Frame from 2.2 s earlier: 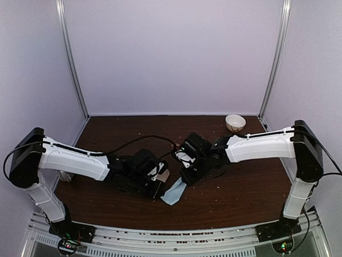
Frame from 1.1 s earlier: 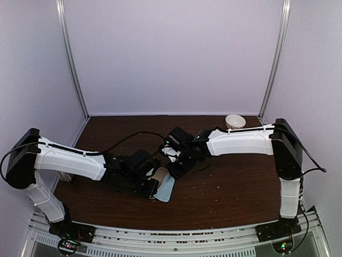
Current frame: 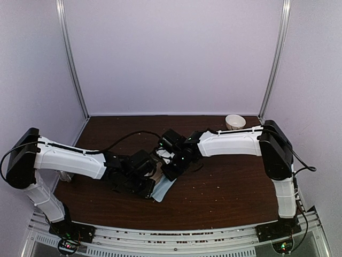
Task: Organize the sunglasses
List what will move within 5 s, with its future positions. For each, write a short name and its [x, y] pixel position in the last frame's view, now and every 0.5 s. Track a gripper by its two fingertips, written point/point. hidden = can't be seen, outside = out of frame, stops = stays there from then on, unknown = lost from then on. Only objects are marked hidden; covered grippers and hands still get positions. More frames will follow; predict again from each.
left gripper: [148, 198]/[153, 191] [148, 198]/[152, 191] [148, 197]/[152, 191] [148, 196]/[152, 190] [148, 195]/[153, 189] [148, 195]/[153, 188] [147, 196]/[152, 189] [144, 196]/[149, 189] [139, 191]/[144, 185] [133, 187]/[138, 181] [131, 187]/[136, 181]
right gripper: [164, 174]/[167, 176] [163, 174]/[166, 176] [162, 175]/[165, 177] [162, 176]/[165, 178] [162, 176]/[165, 178] [162, 175]/[165, 178] [162, 175]/[166, 178] [167, 170]/[172, 173] [180, 157]/[186, 158] [194, 143]/[199, 144] [196, 141]/[203, 142]

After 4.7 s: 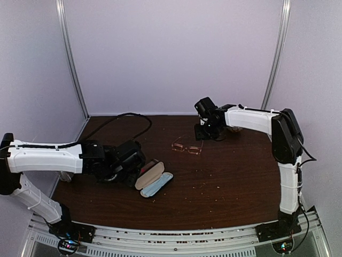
pink translucent sunglasses: [187, 146] [187, 146] [187, 147] [185, 148] [185, 148] [185, 148] [185, 149] [185, 150] [191, 141] [197, 134] [199, 148]
left gripper: [131, 186]/[136, 180] [131, 188]/[135, 182] [130, 189]/[134, 183] [130, 189]/[134, 183] [130, 187]/[134, 181] [131, 181]/[136, 174] [131, 183]/[136, 175] [131, 184]/[136, 176] [131, 180]/[137, 172] [133, 175]/[138, 166] [144, 167]/[149, 158]
right gripper: [196, 140]/[203, 140] [196, 143]/[203, 143] [196, 145]/[203, 146] [196, 145]/[203, 146] [198, 133]/[206, 134] [196, 136]/[204, 136] [195, 142]/[202, 143] [195, 147]/[200, 148] [203, 140]/[206, 141] [212, 135]/[214, 136] [214, 149]/[216, 151]

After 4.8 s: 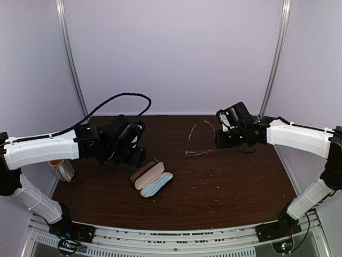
pink translucent sunglasses: [201, 145] [195, 153] [188, 159] [188, 160] [189, 161] [191, 161] [196, 155] [197, 146] [197, 139] [194, 140] [192, 141]
left gripper: [139, 168]/[144, 159] [153, 164]/[159, 156] [163, 172]/[169, 164] [167, 176]/[174, 168] [171, 179]/[179, 171] [170, 178]/[180, 169] [168, 174]/[179, 160] [171, 168]/[172, 155] [179, 158]/[165, 146] [186, 152]/[178, 145] [190, 147]/[188, 144]
right gripper: [216, 147]/[218, 148] [211, 154]/[213, 156] [204, 159]/[206, 161] [203, 157]/[205, 159] [203, 157]/[205, 159] [204, 158]/[206, 160] [210, 152]/[212, 154] [212, 144]/[215, 147] [213, 138]/[215, 141] [209, 139]/[211, 142] [207, 140]/[209, 142]

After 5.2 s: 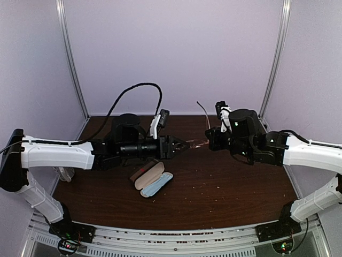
pink translucent sunglasses: [192, 140] [193, 141] [191, 146] [189, 152] [187, 157] [186, 157] [183, 159] [181, 163] [182, 161] [182, 162] [179, 161]
left gripper: [190, 146]/[189, 143] [191, 147]/[190, 144] [188, 152]/[187, 150] [184, 159]/[183, 156] [181, 164]/[180, 161] [181, 165]/[179, 162] [181, 165]/[179, 162] [180, 166]/[179, 163] [181, 165]/[180, 162] [180, 165]/[179, 163] [177, 165]/[176, 162]
right gripper: [207, 140]/[209, 142] [204, 135]/[209, 145] [211, 129]/[216, 137] [221, 122]/[224, 127] [222, 123]/[224, 125] [209, 138]/[210, 140] [193, 150]/[194, 152] [183, 156]/[184, 158] [184, 151]/[185, 153] [189, 150]/[190, 152] [197, 152]/[199, 156]

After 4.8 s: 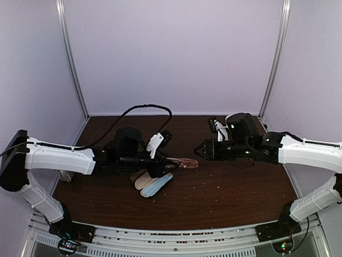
pink translucent sunglasses: [181, 163] [176, 157] [174, 155] [173, 154] [173, 153] [175, 153] [189, 155] [200, 160] [196, 173] [178, 178] [165, 175]
left gripper: [179, 167]/[177, 164] [174, 162]/[173, 159] [173, 160]/[171, 157] [173, 160]/[171, 157] [172, 161]/[170, 158] [171, 164]/[164, 154] [165, 165]/[153, 153] [157, 165]/[143, 154] [145, 163]/[139, 160] [141, 166]/[140, 164] [139, 170]/[138, 168]
right gripper: [193, 150]/[194, 153] [204, 155]/[208, 162] [195, 156]/[201, 165] [183, 153]/[189, 162] [182, 153]/[184, 156] [183, 153]/[184, 155] [198, 153]/[200, 155] [209, 156]/[210, 158] [205, 166]/[206, 168] [186, 170]/[187, 172] [173, 168]/[174, 170]

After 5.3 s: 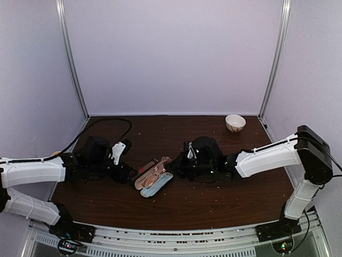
pink translucent sunglasses: [156, 172] [156, 176] [157, 181] [155, 181] [155, 183] [156, 185] [156, 185] [157, 185] stops
left gripper: [138, 173]/[136, 171] [137, 172]/[136, 170] [137, 173]/[136, 171] [138, 174]/[137, 172] [139, 174]/[137, 172] [139, 174]/[137, 172] [139, 174]/[138, 172] [140, 174]/[139, 172] [141, 174]/[139, 172] [143, 178]/[142, 175] [146, 184]/[145, 179]
right gripper: [165, 166]/[166, 168] [164, 170]/[165, 172] [164, 174]/[165, 177] [162, 174]/[163, 176] [163, 176]/[164, 178] [162, 178]/[167, 182] [166, 177]/[170, 180] [173, 175]/[176, 179] [171, 176]/[174, 179] [168, 176]/[170, 179] [164, 176]/[166, 179]

